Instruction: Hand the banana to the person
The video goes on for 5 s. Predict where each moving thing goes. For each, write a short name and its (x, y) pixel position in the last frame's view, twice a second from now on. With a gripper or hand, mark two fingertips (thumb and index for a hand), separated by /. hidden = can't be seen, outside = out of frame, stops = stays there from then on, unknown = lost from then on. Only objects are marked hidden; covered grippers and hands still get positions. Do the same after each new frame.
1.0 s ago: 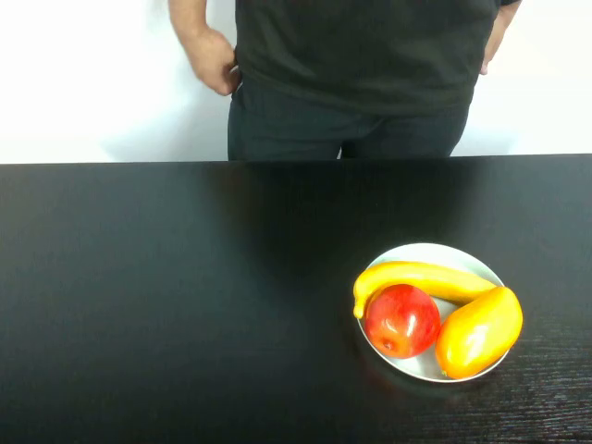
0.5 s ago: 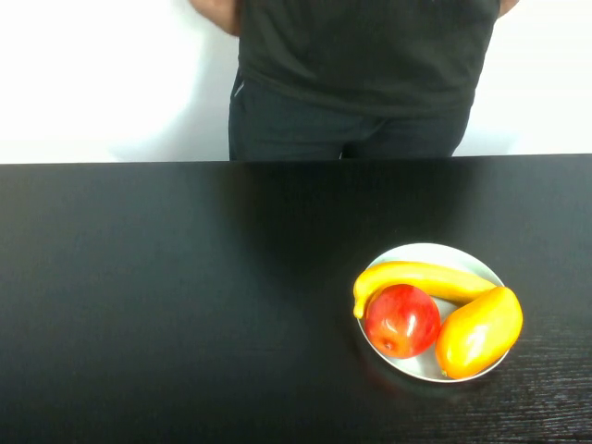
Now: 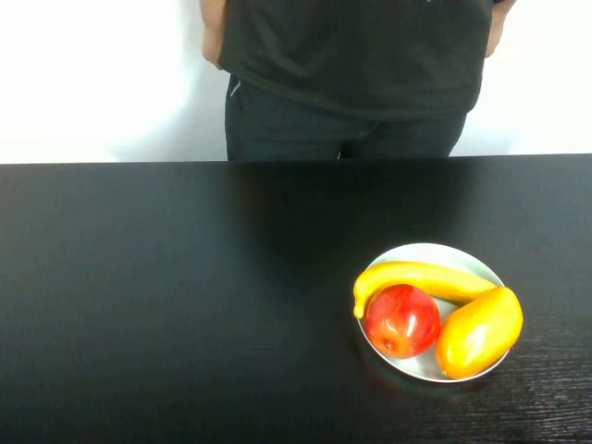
yellow banana: (421, 281) (421, 281) (421, 281) (421, 281) (421, 281) (421, 281) (428, 265) (439, 237) (450, 209) (417, 98) (344, 127)
black robot gripper: outside outside outside outside (475, 275)/(455, 265) (466, 283)/(442, 275) (463, 279)/(437, 268) (468, 263)/(444, 246) (473, 247)/(451, 225) (453, 167)/(434, 124) (368, 181)/(352, 145)
human hand on the left: (227, 65)/(223, 70) (222, 128)/(216, 134) (223, 123)/(219, 132) (225, 119)/(222, 131) (225, 118)/(224, 130) (225, 119)/(224, 130) (223, 120)/(223, 131) (221, 122)/(222, 132) (218, 123)/(220, 132) (230, 199)/(306, 220) (268, 208)/(340, 226)
human hand on the right: (487, 54)/(482, 60) (488, 65)/(485, 83) (483, 80)/(480, 97) (477, 96)/(475, 110) (478, 103)/(481, 111) (480, 100)/(484, 106) (481, 95)/(481, 103) (479, 94)/(479, 102) (476, 92)/(476, 101) outside (483, 79)/(481, 89)

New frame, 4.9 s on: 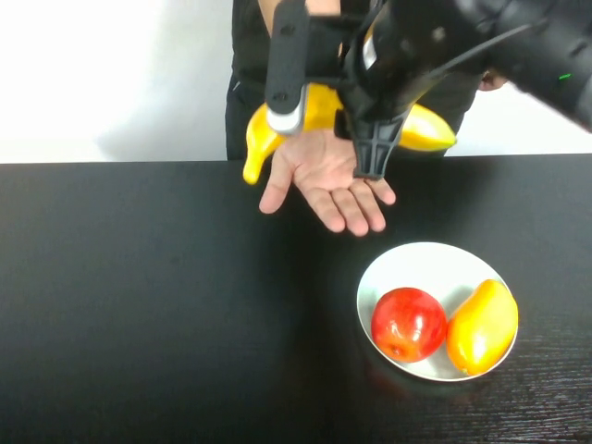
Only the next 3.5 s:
yellow banana: (344, 122) (344, 148) (339, 157) (334, 167) (333, 166) (331, 165) (327, 165) (325, 165)
black robot gripper: (368, 178)/(352, 142) (366, 192)/(350, 161) (418, 205)/(397, 178) (469, 218)/(445, 195) (540, 248)/(526, 209) (586, 269)/(580, 216) outside outside
human hand on the left: (266, 209)/(339, 228) (273, 203)/(348, 215) (278, 188)/(336, 192) (283, 172)/(323, 169) (283, 166)/(321, 161) stops

